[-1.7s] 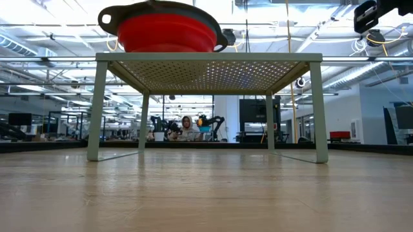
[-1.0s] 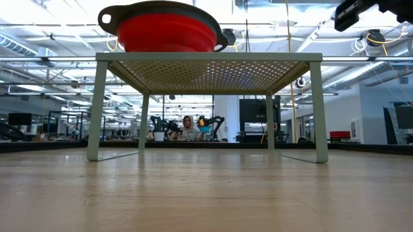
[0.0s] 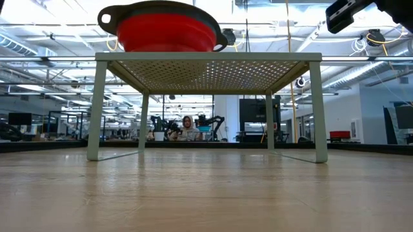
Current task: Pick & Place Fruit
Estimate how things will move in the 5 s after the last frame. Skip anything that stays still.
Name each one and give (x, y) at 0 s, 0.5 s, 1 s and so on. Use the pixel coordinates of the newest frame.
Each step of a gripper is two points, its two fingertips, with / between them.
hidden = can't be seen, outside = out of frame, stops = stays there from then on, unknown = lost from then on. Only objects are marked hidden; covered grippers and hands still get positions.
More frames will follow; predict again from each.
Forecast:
grey-handled knife: hidden hidden (267, 6) (257, 15) (258, 13) (265, 8) (269, 5) stops
robot's left gripper: outside outside (269, 5)/(270, 4) (258, 11)/(259, 10) (259, 8)/(260, 7) outside outside outside outside outside outside
robot's right gripper: outside outside outside (281, 14)/(284, 15) (278, 4)/(283, 9) (268, 0)/(273, 14) (266, 2)/(268, 12) (266, 7)/(267, 9) (266, 6)/(266, 8) (266, 4)/(266, 6) (266, 3)/(266, 5)

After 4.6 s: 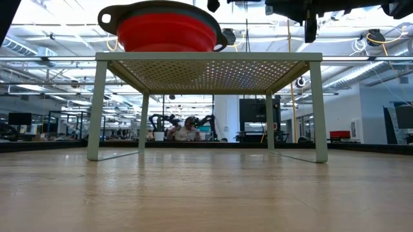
grey-handled knife: (268, 3) (268, 3) (267, 4) (267, 8) (269, 17) (268, 22) (263, 26) (258, 35) (258, 41) (257, 45) (256, 48)
robot's left gripper: outside outside outside outside outside outside outside outside (81, 3)/outside stops
robot's right gripper: (266, 4)/(266, 6) (266, 1)/(266, 4) outside outside outside (273, 5)/(273, 8) (260, 18)/(261, 21) (259, 31)/(260, 33) (257, 38)/(259, 40) (254, 45)/(255, 48) (252, 52)/(255, 55)

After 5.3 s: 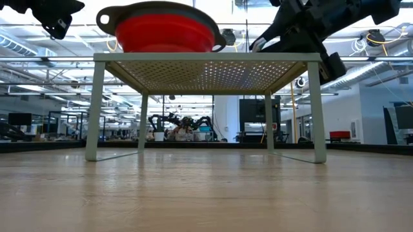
robot's left gripper: (81, 4)/outside (81, 4)/outside (78, 1)/outside (78, 1)/outside outside outside stops

